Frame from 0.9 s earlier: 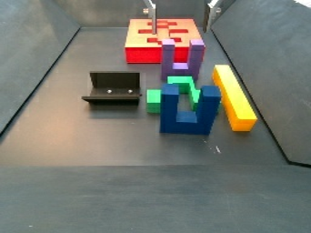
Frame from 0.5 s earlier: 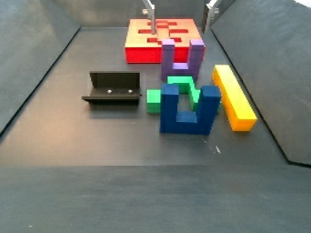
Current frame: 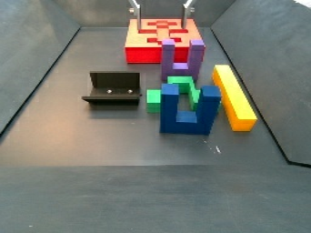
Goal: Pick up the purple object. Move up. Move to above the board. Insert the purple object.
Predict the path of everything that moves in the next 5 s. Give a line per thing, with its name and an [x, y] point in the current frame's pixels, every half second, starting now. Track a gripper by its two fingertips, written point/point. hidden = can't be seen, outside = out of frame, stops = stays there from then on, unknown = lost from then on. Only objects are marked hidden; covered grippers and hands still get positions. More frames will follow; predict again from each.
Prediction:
purple U-shaped block: [182, 61] [182, 61] [182, 61] [182, 61] [182, 61] [180, 60] [179, 59] [180, 60] [180, 52] [180, 33] hidden
gripper: [139, 27]/[180, 27] [139, 23]/[176, 23] [142, 31]/[176, 30] [144, 42]/[177, 41] [147, 51]/[178, 49] [156, 54]/[170, 54] [156, 55]/[170, 54] [157, 54]/[171, 53] [156, 53]/[170, 53] [155, 27]/[171, 26] outside

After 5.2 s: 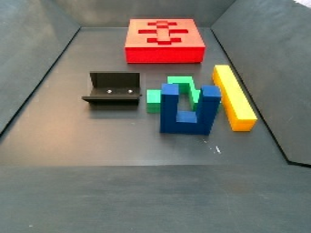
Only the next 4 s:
purple U-shaped block: hidden hidden hidden hidden [165, 0] [158, 4] [158, 8] [161, 9] [163, 12]
gripper: outside outside outside outside outside outside outside/[151, 0] outside/[155, 1] [146, 3]/[157, 3]

